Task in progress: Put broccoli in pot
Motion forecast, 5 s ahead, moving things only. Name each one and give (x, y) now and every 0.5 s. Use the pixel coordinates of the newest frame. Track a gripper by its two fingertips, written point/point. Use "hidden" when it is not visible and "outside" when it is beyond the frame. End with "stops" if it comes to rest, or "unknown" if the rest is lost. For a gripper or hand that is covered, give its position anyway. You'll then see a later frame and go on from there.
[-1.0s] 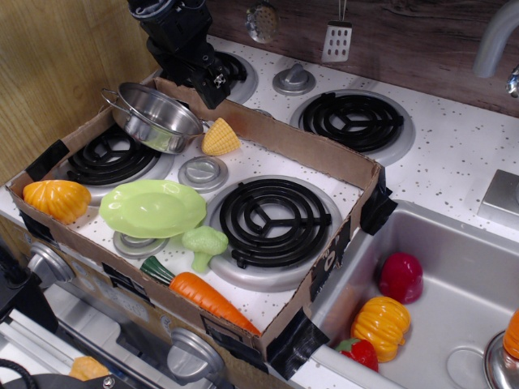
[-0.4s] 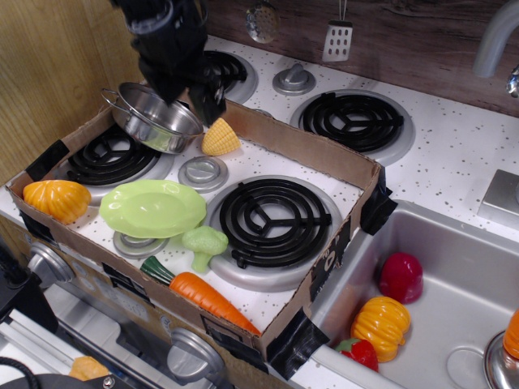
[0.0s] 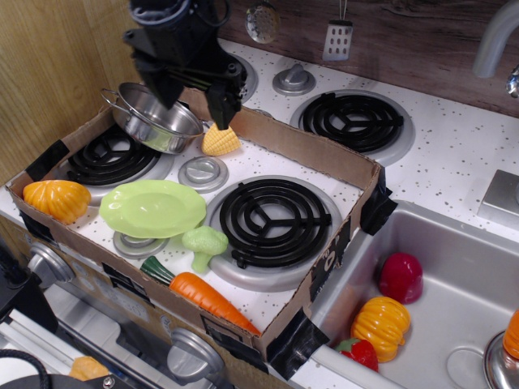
green toy broccoli: (204, 246) (204, 246) (204, 246) (194, 246) (187, 257) (190, 258) (185, 236) (192, 189) (183, 123) (171, 70) (205, 113)
black robot gripper: (168, 107)/(223, 128) (163, 173)/(225, 190) (176, 224)/(240, 241) (166, 234)/(228, 248) (161, 240)/(221, 251) (179, 241)/(212, 251) (177, 216)/(204, 224) (186, 168)/(212, 179) (182, 102)/(203, 114) (173, 53)/(191, 65) (140, 54)/(177, 83)

